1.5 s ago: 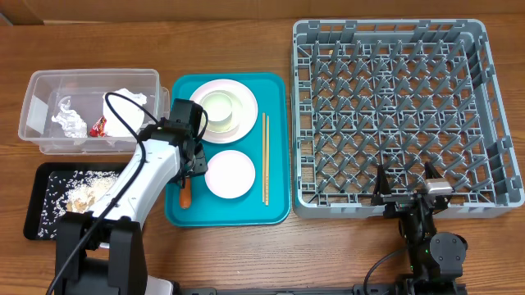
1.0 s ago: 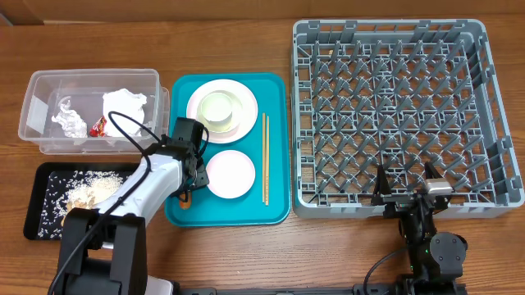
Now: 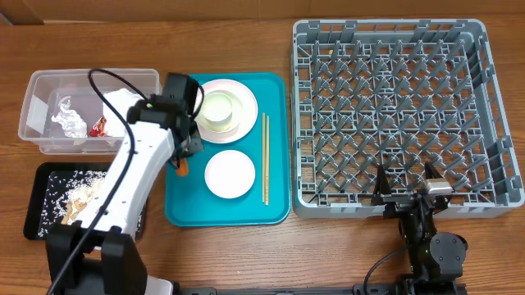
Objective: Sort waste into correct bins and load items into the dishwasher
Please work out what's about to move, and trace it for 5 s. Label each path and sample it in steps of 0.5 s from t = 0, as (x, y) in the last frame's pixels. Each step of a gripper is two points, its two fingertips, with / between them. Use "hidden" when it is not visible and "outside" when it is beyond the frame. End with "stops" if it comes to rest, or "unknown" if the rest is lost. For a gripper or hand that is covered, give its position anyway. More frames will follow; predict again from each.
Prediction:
orange carrot: (181, 152) (150, 163) (119, 173) (94, 181) stops
robot's left gripper: (174, 152)/(179, 150) (106, 153)/(110, 150) (86, 181)/(88, 177) (92, 182)/(93, 177) (96, 182)/(96, 178) (89, 185)/(89, 181) (93, 186)/(94, 181) (87, 189)/(92, 166) (83, 135)/(96, 116) (182, 92)/(200, 84) (193, 105)/(207, 99)

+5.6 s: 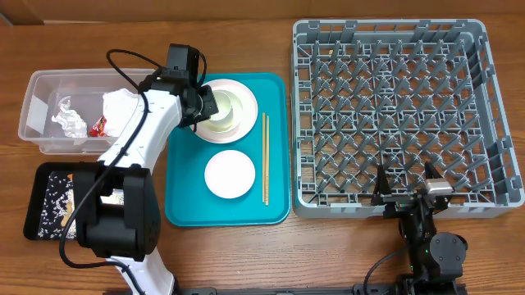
white cup: (217, 108) (221, 83) (233, 61) (242, 52) (251, 48) (268, 53) (283, 58) (283, 58) (283, 58) (284, 56) (298, 54)
robot's left gripper: (203, 112)/(203, 112) (203, 86)/(203, 86) (215, 63)/(215, 63) (222, 46)/(222, 46) (232, 43)/(232, 43) (256, 46)/(256, 46) (268, 51)/(268, 51) (269, 51)/(269, 51) (268, 51)/(268, 51) (267, 50)/(270, 51) (250, 46)/(257, 46)
robot's right gripper: (381, 165)/(425, 163) (381, 165)/(425, 163) (380, 164)/(424, 159) (378, 141)/(420, 130) (338, 66)/(365, 50) (300, 91)/(307, 65) (288, 95)/(293, 60) (284, 92)/(290, 54) (285, 80)/(291, 54) (285, 74)/(292, 52) (290, 69)/(300, 52)

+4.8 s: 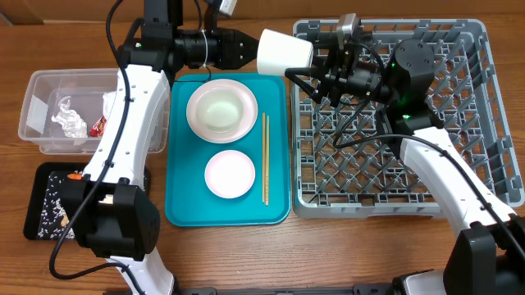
white cup: (285, 54) (325, 55) (360, 39) (366, 40) (356, 46) (353, 49) (343, 68) (343, 72) (342, 76) (339, 79) (336, 80)
robot's left gripper: (258, 46)/(263, 47) (239, 51)/(246, 51) (214, 58)/(224, 57) (200, 68)/(211, 66) (198, 71)/(211, 68) (198, 74)/(211, 71) stops
robot's right gripper: (287, 70)/(295, 51) (316, 62)/(333, 55) (365, 29)/(391, 29) (353, 48)/(378, 47) (349, 64)/(374, 64) (347, 48)/(373, 48) (338, 69)/(361, 69) (337, 76)/(360, 75) (337, 76)/(360, 76) (337, 76)/(359, 76) (329, 79)/(366, 78)

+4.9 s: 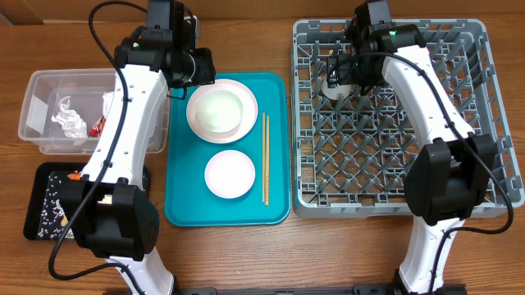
pale white bowl: (220, 111) (220, 111) (220, 111) (218, 111) (216, 111) (216, 111) (216, 111) (218, 111) (229, 69) (245, 72) (259, 75)
robot's left gripper: (196, 75)/(213, 72) (191, 82)/(208, 79) (196, 104)/(211, 101) (198, 118)/(211, 115) (189, 107)/(206, 104) (186, 108)/(202, 106) (191, 117)/(203, 115) (198, 116)/(198, 116) (206, 73)/(207, 73) (227, 76)/(227, 76) (238, 78)/(238, 78)
robot's right gripper: (329, 79)/(366, 78) (327, 59)/(366, 59) (315, 53)/(353, 54) (316, 55)/(353, 57) (316, 56)/(353, 58) (318, 57)/(356, 58) (319, 58)/(358, 59) (319, 55)/(357, 56) (303, 53)/(340, 53) (270, 69)/(300, 65) (278, 73)/(288, 71)

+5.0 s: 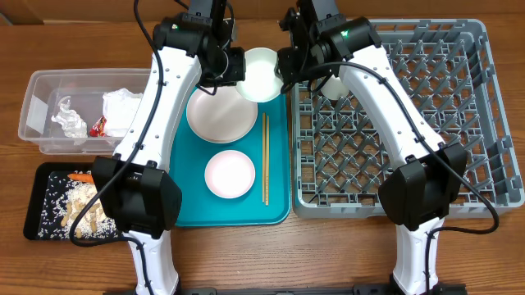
pale white bowl: (259, 75) (261, 75) (259, 75) (265, 72) (292, 50) (392, 21) (435, 33) (425, 48) (419, 54) (418, 53) (420, 57)
robot's left gripper: (237, 78)/(238, 78) (240, 79)/(241, 79) (236, 78)/(236, 78) (237, 74)/(242, 73) (223, 52)/(242, 49) (213, 57)/(233, 54) (207, 59)/(227, 56) stops
robot's right gripper: (277, 73)/(288, 71) (279, 70)/(286, 69) (278, 69)/(286, 68) (285, 72)/(285, 72) (320, 41)/(320, 41) (428, 16)/(428, 16) (456, 29)/(456, 29) (436, 46)/(437, 46) (430, 46)/(430, 46) (427, 42)/(427, 41) (423, 42)/(423, 42)

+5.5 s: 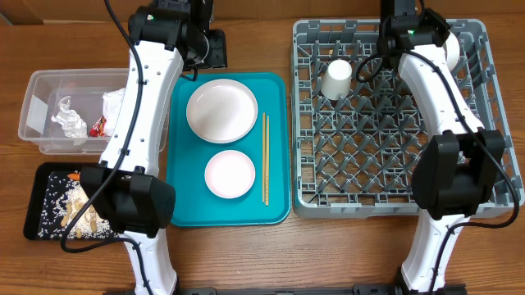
pale white bowl: (438, 51) (430, 54) (439, 54) (427, 60) (401, 68) (389, 71) (386, 76) stops
robot's left gripper: (203, 60)/(224, 58) (203, 62)/(224, 59) (203, 62)/(224, 59) (202, 62)/(222, 60) (201, 62)/(221, 60) (200, 62)/(221, 60) (192, 71)/(216, 68) (190, 99)/(211, 95) (191, 108)/(210, 103) (190, 150)/(213, 146) (203, 175)/(223, 174)
robot's right gripper: (446, 35)/(446, 35) (439, 42)/(439, 42) (447, 41)/(447, 41) (431, 48)/(431, 47) (392, 63)/(406, 47) (358, 71)/(380, 54) (349, 54)/(378, 48) (335, 60)/(365, 56) (307, 73)/(329, 70) (280, 87)/(306, 78) (286, 84)/(313, 76)

